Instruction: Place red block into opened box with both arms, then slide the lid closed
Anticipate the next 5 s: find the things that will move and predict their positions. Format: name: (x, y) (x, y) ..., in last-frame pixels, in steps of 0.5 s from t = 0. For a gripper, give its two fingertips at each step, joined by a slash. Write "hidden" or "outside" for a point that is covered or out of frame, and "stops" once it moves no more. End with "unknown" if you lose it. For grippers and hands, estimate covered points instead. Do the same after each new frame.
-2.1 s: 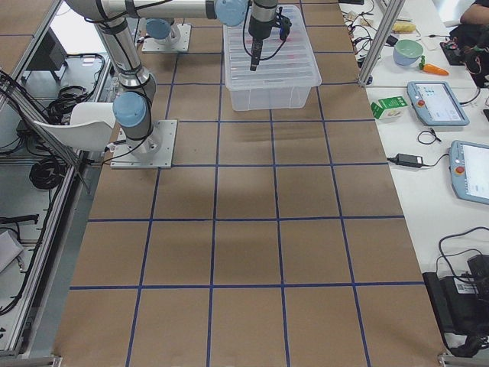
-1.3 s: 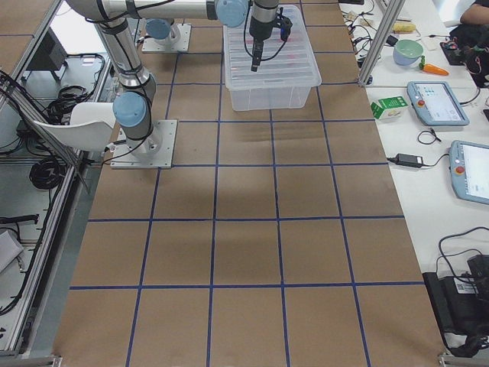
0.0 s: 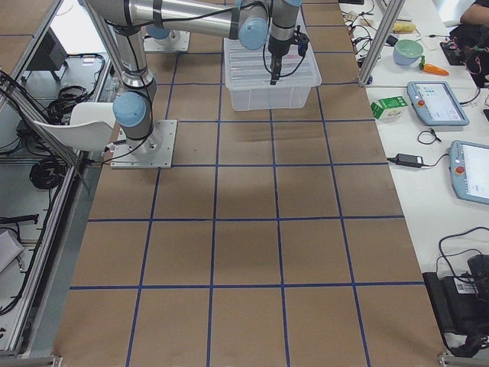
clear plastic box lid: (268, 45) (268, 45) (268, 45) (268, 46) (269, 49) (270, 52) (270, 57) (271, 62) (271, 66) (272, 70) (272, 71)
robot's right gripper: (273, 69)/(273, 85) (276, 78)/(276, 93) (276, 82)/(276, 98) (277, 85)/(277, 100) (280, 89)/(280, 105) (281, 94)/(281, 110) (282, 101)/(283, 117) (282, 107)/(284, 123) (282, 112)/(285, 129) (282, 115)/(285, 132) (282, 118)/(285, 134)

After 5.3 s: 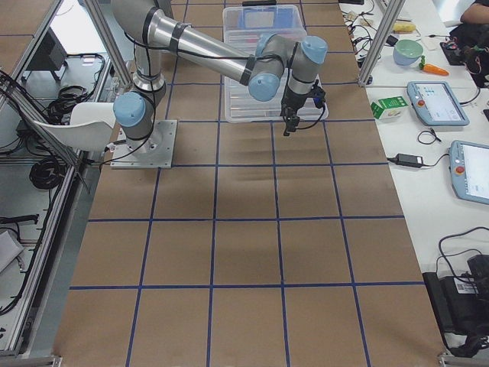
robot's left gripper: outside outside outside outside outside outside/(262, 4) (267, 8)/(265, 13) (267, 14)/(266, 17) (269, 10)/(269, 13) outside outside
robot's right gripper: (282, 119)/(286, 135) (282, 115)/(285, 132) (274, 96)/(277, 112) (263, 73)/(263, 91) (261, 66)/(261, 82) (259, 62)/(259, 77) stops

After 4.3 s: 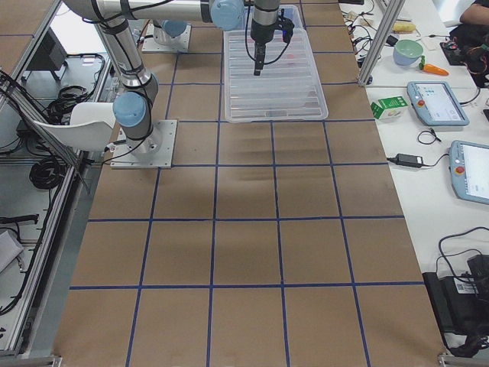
robot's left gripper: outside/(271, 1) outside outside/(267, 3) (263, 18)/(263, 21) (261, 29)/(261, 32) (262, 36)/(262, 39) (261, 40)/(262, 43) (263, 34)/(264, 41) (269, 14)/(270, 22) outside/(269, 1) outside
robot's right gripper: (257, 59)/(257, 75) (259, 59)/(258, 75) (259, 60)/(258, 76) (259, 60)/(258, 76) (258, 60)/(258, 76) (258, 60)/(258, 76) (258, 60)/(258, 76) (258, 61)/(258, 76) (258, 61)/(258, 77) (265, 74)/(264, 90) (275, 105)/(278, 122)

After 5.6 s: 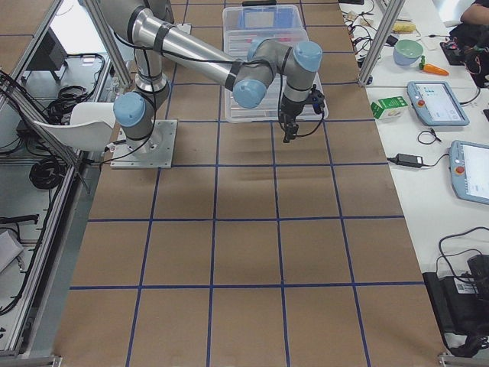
clear plastic box lid: (272, 73) (272, 73) (272, 73) (272, 73) (272, 73) (272, 68) (271, 63) (270, 58) (269, 53) (269, 49) (268, 46)
robot's right gripper: (282, 123)/(286, 141) (281, 126)/(285, 145) (281, 125)/(285, 144) (281, 124)/(285, 143) (281, 124)/(284, 142) (279, 121)/(281, 139) (279, 113)/(281, 130) (280, 105)/(280, 121) (280, 98)/(280, 114) (280, 95)/(280, 110) (279, 91)/(278, 106)

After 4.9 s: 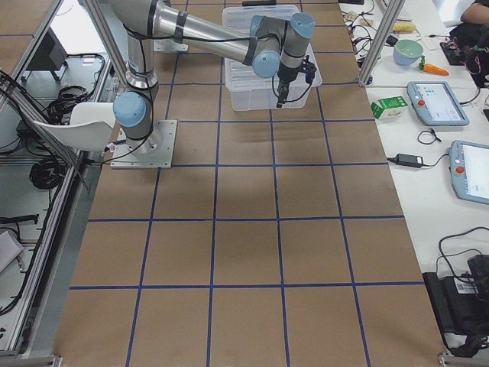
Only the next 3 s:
robot's right gripper: (279, 91)/(278, 106) (280, 90)/(278, 105) (284, 83)/(284, 98) (277, 59)/(276, 74) (263, 47)/(262, 63) stops

